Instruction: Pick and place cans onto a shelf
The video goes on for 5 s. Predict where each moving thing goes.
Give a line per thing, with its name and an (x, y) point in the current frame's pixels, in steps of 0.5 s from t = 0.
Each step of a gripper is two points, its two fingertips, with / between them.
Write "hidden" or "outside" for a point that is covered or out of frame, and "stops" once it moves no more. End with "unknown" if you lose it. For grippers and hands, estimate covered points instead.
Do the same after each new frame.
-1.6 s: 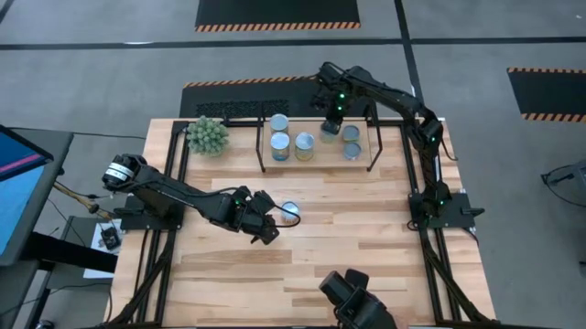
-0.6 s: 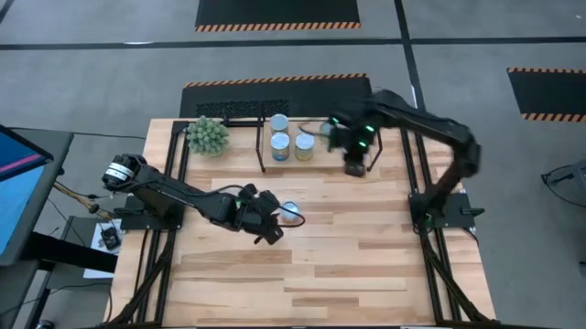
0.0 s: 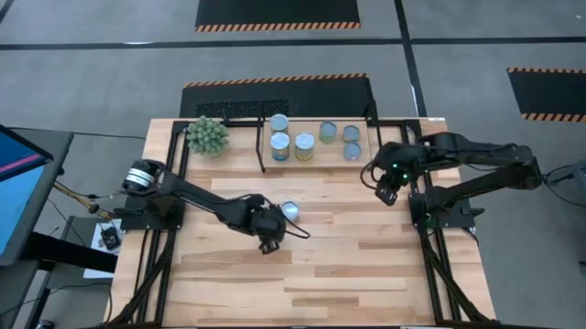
small can with red patterned label: (289, 212) (302, 210) (314, 208) (321, 207) hidden hidden hidden hidden hidden hidden hidden
robot's left gripper: (271, 221)/(273, 228) (292, 203)/(296, 210) (254, 216)/(256, 224) (251, 213)/(254, 220) (252, 210)/(255, 217) (254, 205)/(258, 212) (259, 201)/(262, 207) stops
robot's right gripper: (376, 187)/(379, 183) (372, 188)/(374, 183) (343, 195)/(343, 189) (325, 209)/(324, 203) (324, 214)/(324, 208) (323, 203)/(323, 203) (332, 179)/(332, 179) (329, 161)/(329, 160) (325, 159)/(326, 157) stops

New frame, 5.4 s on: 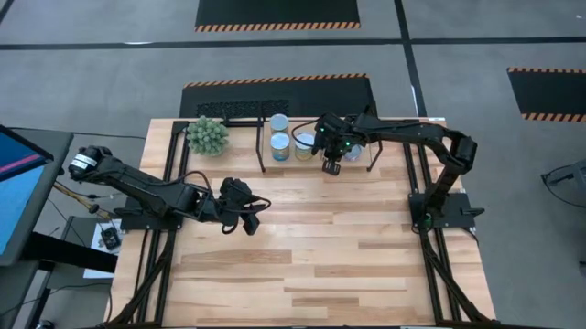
robot's left gripper: (261, 199)/(265, 205) (261, 198)/(265, 204) (261, 197)/(265, 202) (261, 201)/(265, 207) (264, 214)/(266, 221) (265, 223)/(266, 231) (267, 234)/(265, 241) (269, 226)/(268, 233) (271, 223)/(269, 230) (256, 227)/(253, 234) (244, 220)/(241, 227)
robot's right gripper: (325, 156)/(325, 153) (325, 151)/(325, 148) (335, 158)/(336, 155) (346, 194)/(347, 191) (334, 227)/(333, 223) (330, 239)/(330, 236) (334, 242)/(333, 238) (331, 235)/(331, 232) (314, 197)/(313, 194) (335, 221)/(335, 217) (354, 211)/(354, 208)

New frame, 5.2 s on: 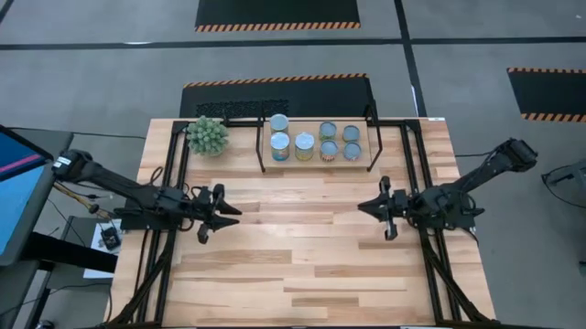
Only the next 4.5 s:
robot's left gripper: (242, 215)/(240, 222) (233, 208)/(231, 215) (228, 206)/(226, 213) stops
robot's right gripper: (358, 208)/(358, 205) (361, 195)/(361, 192) (363, 190)/(364, 187) stops

